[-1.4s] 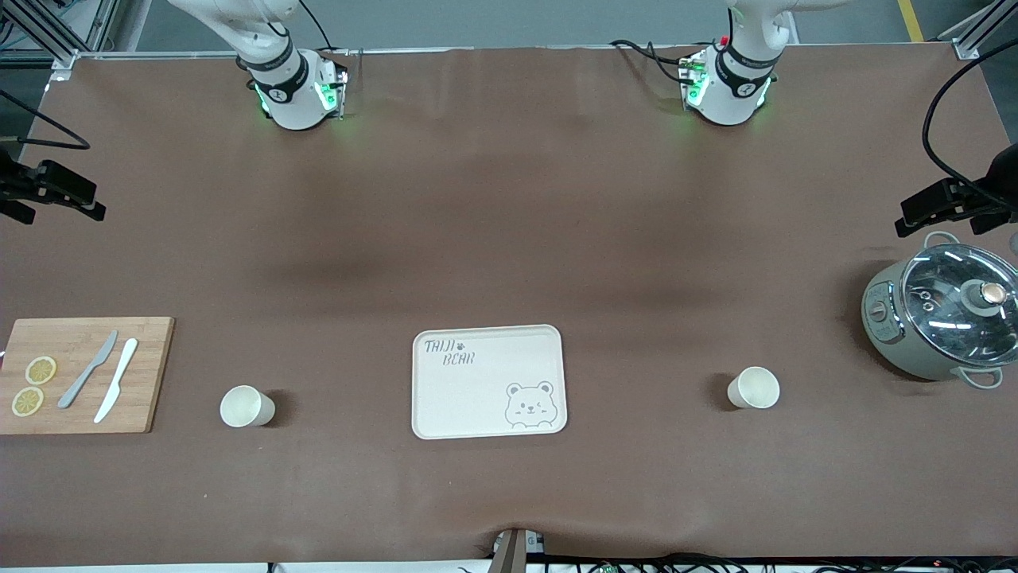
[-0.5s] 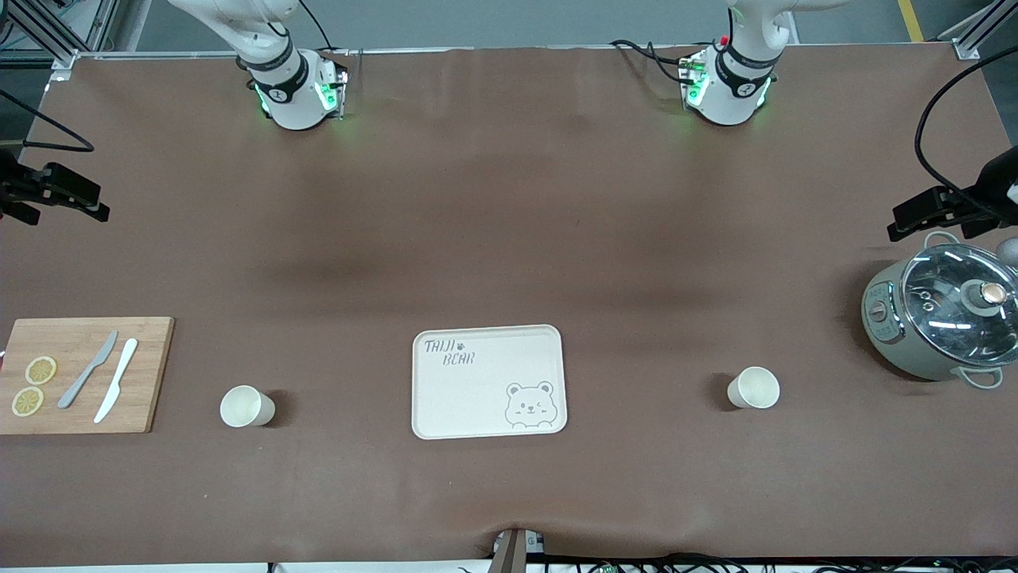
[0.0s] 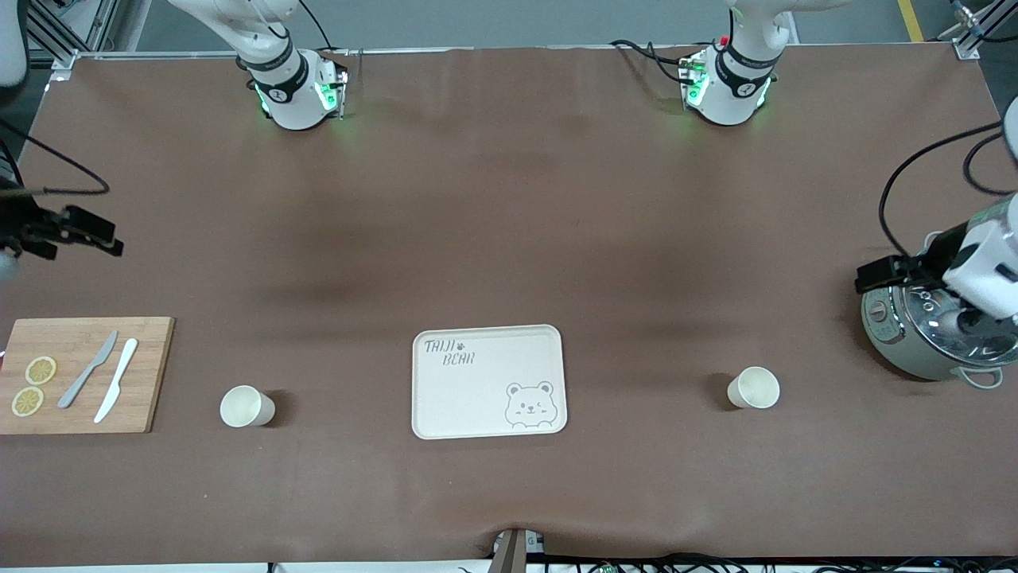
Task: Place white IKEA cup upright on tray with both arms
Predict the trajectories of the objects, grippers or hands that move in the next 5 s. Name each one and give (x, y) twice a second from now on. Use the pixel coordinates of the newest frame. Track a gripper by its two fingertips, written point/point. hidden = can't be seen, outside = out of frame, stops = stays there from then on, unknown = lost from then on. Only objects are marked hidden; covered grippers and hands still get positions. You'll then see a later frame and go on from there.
white cup: (754, 388) (754, 388) (754, 388) (754, 388) (754, 388) (754, 388) (754, 385) (747, 388) (701, 392) (631, 388) (570, 372)
robot's left gripper: (859, 288)/(920, 286) (818, 340)/(875, 340) (787, 379)/(838, 381) (756, 382)/(803, 385) (745, 383)/(789, 387) (751, 386)/(779, 390) (764, 389)/(766, 389) (762, 394)/(763, 394) (718, 400)/(720, 400) (642, 393)/(644, 393) (580, 374)/(582, 374)
robot's right gripper: (60, 256)/(121, 252) (114, 327)/(165, 325) (134, 358)/(181, 356) (159, 384)/(203, 383) (169, 397)/(212, 399) (177, 402)/(217, 408) (195, 404)/(233, 410) (211, 406)/(249, 411) (222, 407)/(245, 411) (232, 409)/(237, 410) (234, 409)/(236, 409)

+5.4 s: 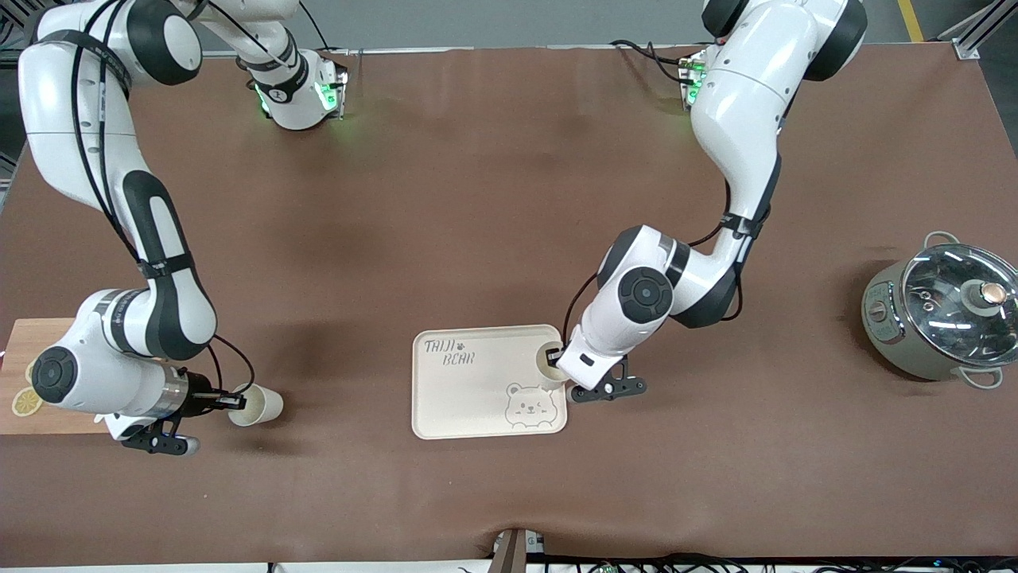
white cup: (256, 404) (272, 399) (319, 393) (366, 387) (409, 382) (427, 382) (432, 382) stops
white cup: (552, 361) (539, 350) stops
robot's left gripper: (567, 366)/(568, 366) (550, 354)/(552, 353) (548, 350)/(549, 350) (540, 354)/(563, 350) (544, 360)/(587, 351) (602, 366)/(652, 359) (671, 362)/(724, 356) (751, 350)/(807, 345) (818, 317)/(878, 313) (848, 267)/(912, 262) (870, 226)/(939, 222)
robot's right gripper: (241, 404)/(242, 404) (258, 396)/(259, 397) (316, 383)/(318, 384) (370, 371)/(371, 372) (403, 372)/(404, 373) (419, 372)/(420, 373) (421, 373)/(422, 374) (415, 370)/(427, 379) (395, 360)/(428, 386) (352, 305)/(394, 332) (181, 190)/(239, 207)

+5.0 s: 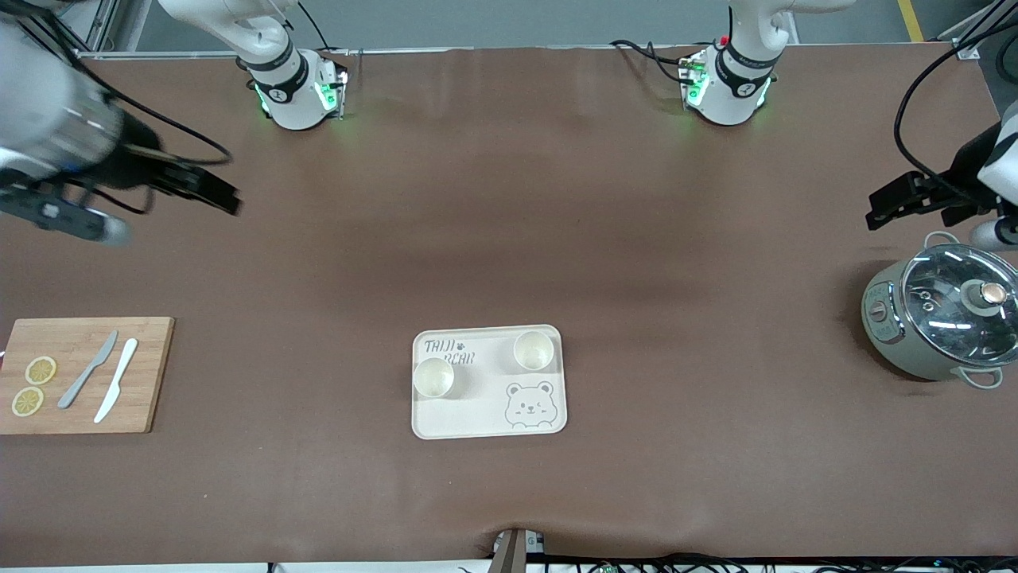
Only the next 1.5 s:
robot's left gripper: (870, 226)/(939, 222) (880, 206)/(950, 203) (875, 207)/(946, 204) (871, 206)/(941, 204)
robot's right gripper: (181, 190)/(239, 207) (87, 166)/(153, 171) (41, 195)/(109, 195) (45, 202)/(111, 202)

